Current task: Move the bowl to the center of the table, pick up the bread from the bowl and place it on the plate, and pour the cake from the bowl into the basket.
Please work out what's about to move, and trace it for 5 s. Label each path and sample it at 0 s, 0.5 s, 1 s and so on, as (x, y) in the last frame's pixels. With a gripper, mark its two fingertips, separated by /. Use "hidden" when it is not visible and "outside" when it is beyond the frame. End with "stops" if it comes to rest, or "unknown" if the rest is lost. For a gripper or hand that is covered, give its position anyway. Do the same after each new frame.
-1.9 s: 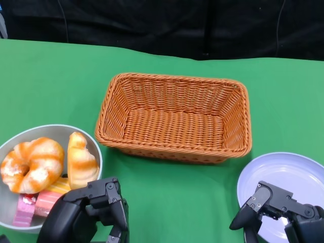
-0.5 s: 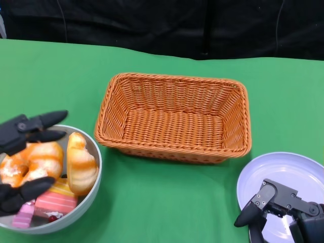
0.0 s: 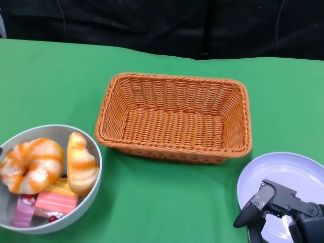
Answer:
pale gray-green bowl: (44, 179) (44, 179) (49, 180) (55, 180) (83, 184) (120, 188) (151, 193) (171, 195) (176, 195) (186, 199) (189, 200)
wicker basket: (174, 118) (174, 118) (175, 118) (176, 117) (180, 114) stops
ring-shaped bread: (32, 166) (32, 166) (38, 166) (46, 166) (73, 170) (109, 173) (137, 178) (157, 180) (163, 179) (176, 187) (181, 188)
croissant bread: (82, 164) (82, 164) (87, 165) (95, 167) (125, 171) (161, 180) (189, 187) (209, 193) (213, 194) (221, 198) (224, 198)
magenta-pink cake slice: (24, 210) (24, 210) (29, 211) (36, 212) (64, 215) (96, 217) (123, 221) (140, 223) (145, 220) (162, 229) (176, 233)
salmon striped cake slice: (56, 205) (56, 205) (61, 206) (68, 207) (96, 212) (129, 218) (156, 224) (173, 227) (178, 228) (191, 232) (199, 232)
yellow striped cake slice: (60, 188) (60, 188) (66, 189) (74, 190) (101, 195) (134, 201) (161, 208) (179, 212) (183, 213) hidden hidden
chocolate cake slice: (60, 179) (60, 179) (65, 179) (72, 180) (98, 184) (124, 188) hidden hidden hidden (173, 205) (172, 203)
left gripper: (0, 200)/(2, 150) (0, 175)/(2, 152) (6, 163)/(5, 151) (13, 153)/(12, 152) (33, 150)/(38, 156) (64, 146)/(73, 155) (92, 148)/(103, 158) (112, 148)/(123, 159) (121, 147)/(127, 152) (128, 156)/(137, 148) (134, 170)/(149, 154)
right gripper: (258, 242)/(234, 226) (258, 242)/(233, 226) (259, 242)/(234, 226) (259, 242)/(234, 226) (259, 242)/(234, 225) (251, 240)/(227, 215) (216, 226)/(196, 174) (199, 225)/(178, 159) (209, 232)/(184, 180) (211, 215)/(197, 203) (211, 202)/(202, 211)

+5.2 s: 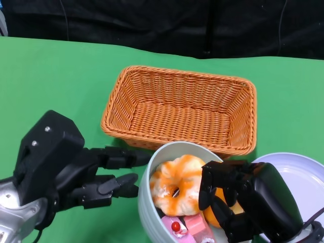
pale gray-green bowl: (189, 199) (180, 199) (172, 199) stops
ring-shaped bread: (180, 185) (173, 186) (166, 187) (163, 187) (162, 188) (161, 189) (161, 193) (162, 175) (174, 177) (218, 173) (262, 170)
croissant bread: (223, 196) (217, 198) (211, 200) (207, 198) (204, 196) (203, 194) (204, 195) (206, 177) (215, 183) (253, 186) (292, 189)
magenta-pink cake slice: (178, 231) (166, 232) (154, 233) stops
salmon striped cake slice: (199, 230) (190, 230) (181, 230) stops
chocolate cake slice: (171, 201) hidden hidden hidden hidden hidden hidden (164, 194) stops
left gripper: (138, 176)/(153, 157) (134, 176)/(145, 155) (130, 176)/(136, 152) (128, 172)/(129, 148) (125, 168)/(123, 144) (125, 165)/(120, 140) (127, 165)/(121, 139) (126, 165)/(122, 139) (126, 165)/(123, 140) (124, 165)/(120, 140) (122, 165)/(117, 139)
right gripper: (211, 199)/(201, 209) (201, 200)/(187, 195) (191, 201)/(172, 182) (184, 208)/(162, 176) (178, 217)/(154, 172) (173, 220)/(153, 178) (169, 214)/(164, 198) (177, 194)/(169, 179) (194, 193)/(186, 178) (238, 190)/(230, 174) (282, 187)/(275, 170)

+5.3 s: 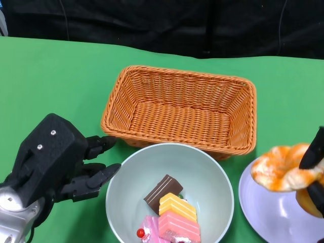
pale gray-green bowl: (170, 199) (170, 199) (170, 199) (170, 199) (170, 199) (169, 199) (168, 199) (166, 198) (175, 191) (176, 187) (176, 170)
ring-shaped bread: (289, 168) (290, 195) (293, 204) stops
croissant bread: (315, 190) (317, 213) (321, 223) stops
magenta-pink cake slice: (153, 233) (153, 233) (153, 233) (153, 233) (153, 233) (152, 233) (152, 233) (151, 232) (167, 230) (171, 229) (180, 209)
salmon striped cake slice: (179, 228) (179, 228) (179, 228) (179, 228) (179, 228) (179, 228) (177, 228) (176, 227) (190, 219) (194, 215) (201, 191)
yellow striped cake slice: (178, 209) (178, 209) (178, 209) (178, 209) (178, 209) (177, 208) (176, 208) (176, 207) (185, 198) (186, 193) (190, 174)
chocolate cake slice: (164, 194) (164, 194) (164, 194) (164, 194) (164, 194) (163, 194) (163, 193) (162, 193) (166, 187) (165, 185) (168, 172)
left gripper: (121, 165)/(116, 139) (121, 165)/(116, 139) (120, 165)/(116, 139) (120, 172)/(120, 128) (91, 213)/(127, 171) (87, 226)/(130, 194) (100, 220)/(130, 203) (112, 215)/(130, 212) (121, 223)/(136, 215) (121, 228)/(134, 218) (126, 220)/(133, 205)
right gripper: (308, 185)/(301, 168) (298, 201)/(289, 186) (286, 221)/(284, 150) (275, 220)/(278, 139) (273, 211)/(280, 132) (270, 209)/(281, 128) (267, 211)/(280, 126) (264, 214)/(279, 124) (269, 200)/(286, 115) (271, 194)/(286, 118) (273, 206)/(277, 154)

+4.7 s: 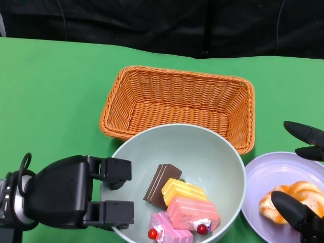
pale gray-green bowl: (174, 187) (180, 150) (192, 115) (204, 101) (214, 88) (201, 78) (185, 80) (180, 92) (181, 111) (177, 153) (168, 177)
magenta-pink cake slice: (170, 230) (185, 188) (193, 157) hidden hidden hidden (140, 107) hidden hidden (141, 108) (141, 108)
salmon striped cake slice: (193, 214) (206, 170) (213, 120) (215, 93) hidden hidden hidden hidden hidden (180, 107) (180, 107)
yellow striped cake slice: (184, 193) (191, 155) (197, 115) (204, 97) hidden hidden hidden hidden hidden (163, 108) (163, 108)
chocolate cake slice: (163, 186) (168, 155) (169, 131) hidden hidden hidden (154, 127) hidden hidden hidden (154, 125)
left gripper: (119, 229)/(132, 219) (134, 202)/(143, 183) (157, 160)/(165, 127) (176, 128)/(177, 88) (189, 109)/(181, 73) (169, 88)/(160, 72) (145, 80)/(140, 84) (140, 96)/(137, 90) (143, 130)/(142, 94) (137, 183)/(151, 141) (128, 217)/(154, 194)
right gripper: (272, 193)/(283, 123) (269, 211)/(263, 171) (262, 221)/(241, 202) (262, 227)/(242, 212) (264, 235)/(245, 222) (264, 236)/(245, 224) (264, 238)/(246, 225) (266, 234)/(249, 218) (269, 225)/(257, 202) (271, 216)/(262, 186) (271, 216)/(263, 185)

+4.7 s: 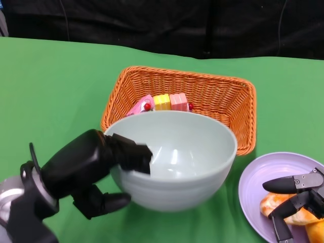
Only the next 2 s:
pale gray-green bowl: (170, 160) (167, 188) (164, 187) stops
left gripper: (131, 198)/(151, 165) (127, 230)/(155, 214) (121, 237)/(168, 220) (123, 230)/(175, 210) (149, 178)/(165, 152)
right gripper: (271, 216)/(263, 186) (271, 215)/(263, 185) (263, 210)/(256, 179) (253, 207)/(245, 177) (238, 216)/(227, 189)

